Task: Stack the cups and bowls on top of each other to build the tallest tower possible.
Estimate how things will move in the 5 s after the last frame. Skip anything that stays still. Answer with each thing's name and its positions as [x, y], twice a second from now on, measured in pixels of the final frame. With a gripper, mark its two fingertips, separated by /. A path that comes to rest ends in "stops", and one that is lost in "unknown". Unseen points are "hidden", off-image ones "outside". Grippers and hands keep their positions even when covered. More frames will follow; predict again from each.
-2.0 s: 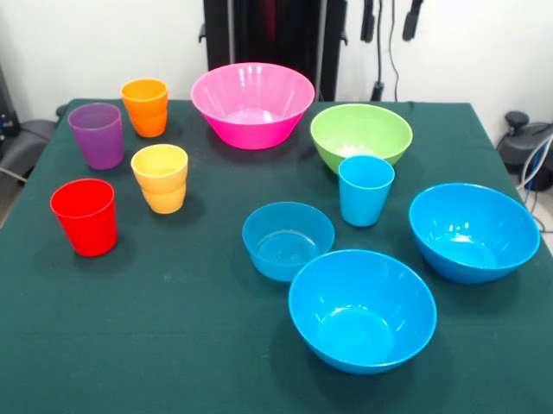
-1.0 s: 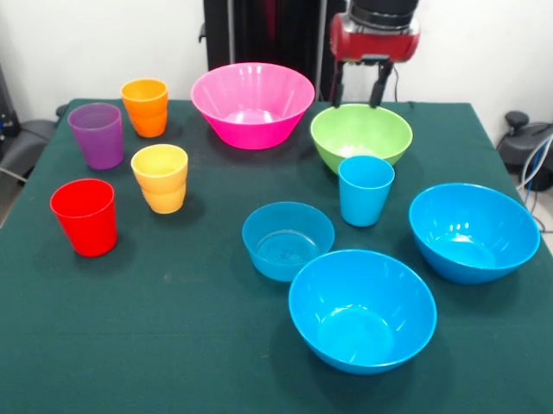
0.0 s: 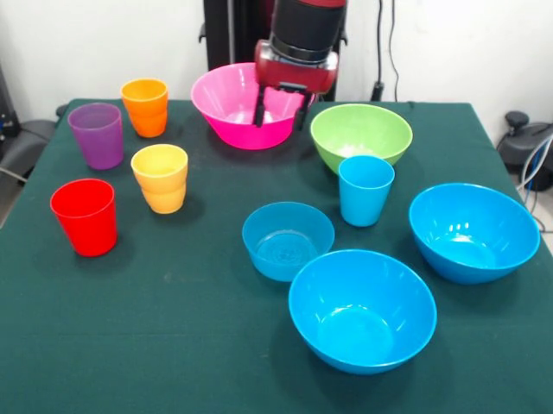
gripper: [294, 131]/[266, 127] [271, 135]/[242, 129] [276, 133]/[248, 128] [300, 123]/[272, 118] [300, 125]/[271, 118] [282, 127]/[252, 119] [273, 133]/[244, 126] [269, 144]/[240, 137] [268, 148]/[240, 142] stops

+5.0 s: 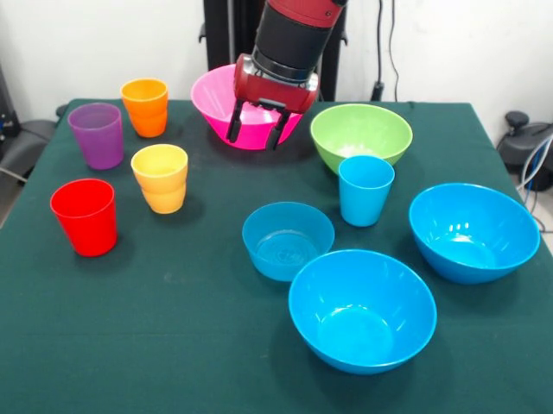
yellow ribbed cup: [161, 178] [161, 178] [161, 178] [161, 178] [161, 178] [161, 178] [157, 176] [150, 173] [149, 172] [154, 167] [172, 168]
gripper: [268, 149]/[240, 143] [261, 147]/[233, 139] [240, 158]/[212, 149] [211, 177]/[183, 167] [203, 183]/[175, 173] [192, 183]/[166, 173] [189, 184]/[163, 174] [175, 182]/[149, 173] [179, 188]/[154, 178] [190, 188]/[164, 180] [210, 195]/[184, 189]

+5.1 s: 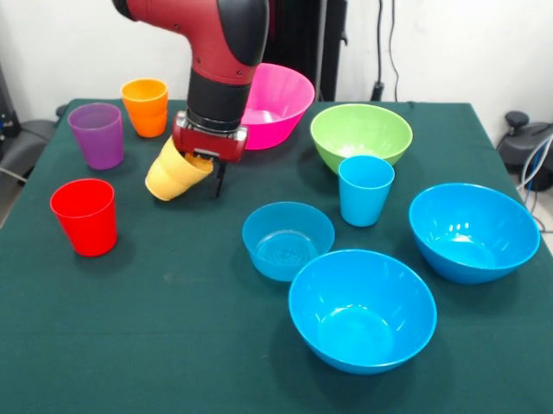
yellow ribbed cup: [177, 169] [178, 171] [172, 175] [178, 175] [195, 164] [223, 160] [251, 165] [274, 173] [286, 178] [284, 184] [280, 196]
small translucent blue bowl: [288, 241] [288, 241] [288, 241] [288, 241] [288, 241] [288, 241] [288, 241] [288, 241] [288, 241] [286, 238] [280, 224]
gripper: [212, 196]/[186, 190] [213, 193]/[192, 188] [197, 187]/[197, 187] [202, 188]/[202, 188] [213, 178]/[213, 178] [247, 167]/[247, 167] [276, 176]/[276, 176] [299, 184]/[299, 184] [310, 189]/[310, 189] [307, 195]/[307, 195] [300, 207]/[300, 207]

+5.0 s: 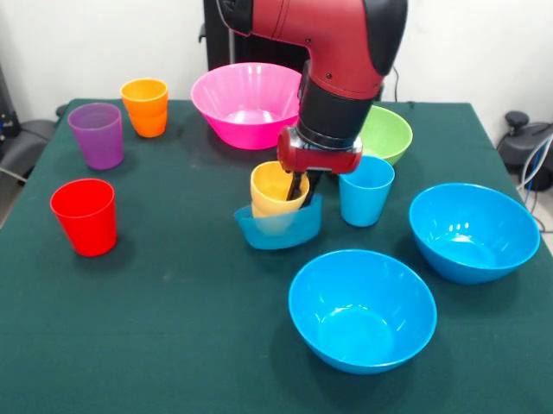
yellow ribbed cup: [279, 198] [283, 206] [294, 215] [298, 219] [298, 221] [298, 222] [298, 219] [296, 217] [295, 217] stops
small translucent blue bowl: [279, 223] [284, 235] [286, 234] [291, 234] [292, 234] [292, 234] [292, 234] [292, 234] [295, 234] [300, 233] [300, 233]
gripper: [300, 209]/[300, 209] [307, 218]/[307, 218] [320, 227]/[320, 227] [323, 229]/[323, 229] [323, 233]/[323, 233] [322, 233]/[322, 233] [322, 231]/[322, 231] [320, 230]/[320, 230] [319, 230]/[309, 229] [315, 230]/[287, 225] [315, 231]/[287, 226]

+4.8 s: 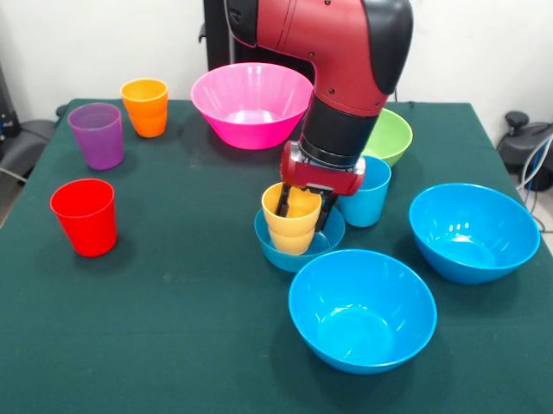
yellow ribbed cup: [292, 217] [291, 218] [291, 217] [295, 215] [300, 214] [305, 214] [309, 214] stops
small translucent blue bowl: [300, 233] [300, 233] [301, 233] [305, 230] [309, 229] [314, 229] [318, 228] stops
gripper: [315, 230]/[287, 225] [317, 234]/[288, 229] [326, 234]/[297, 230] [329, 228]/[300, 224] [335, 224]/[306, 221] [344, 223]/[315, 220] [349, 222]/[319, 219] [350, 223]/[320, 220] [350, 221]/[321, 218] [358, 215]/[328, 212] [358, 215]/[328, 212]

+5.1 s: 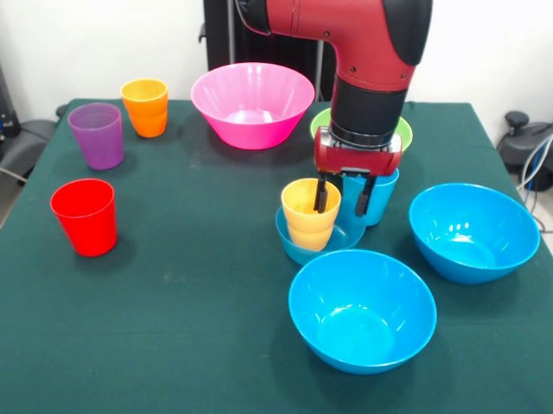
yellow ribbed cup: [311, 214] [311, 214] [311, 214] [312, 214] [315, 214] [316, 214] [322, 214] stops
gripper: [358, 215]/[328, 212] [358, 215]/[328, 213] [360, 215]/[330, 212] [367, 214]/[337, 212] [372, 214]/[342, 212] [374, 214]/[344, 212] [381, 214]/[350, 212] [375, 202]/[346, 198] [370, 182]/[341, 176] [365, 163]/[334, 155] [354, 145]/[323, 135]

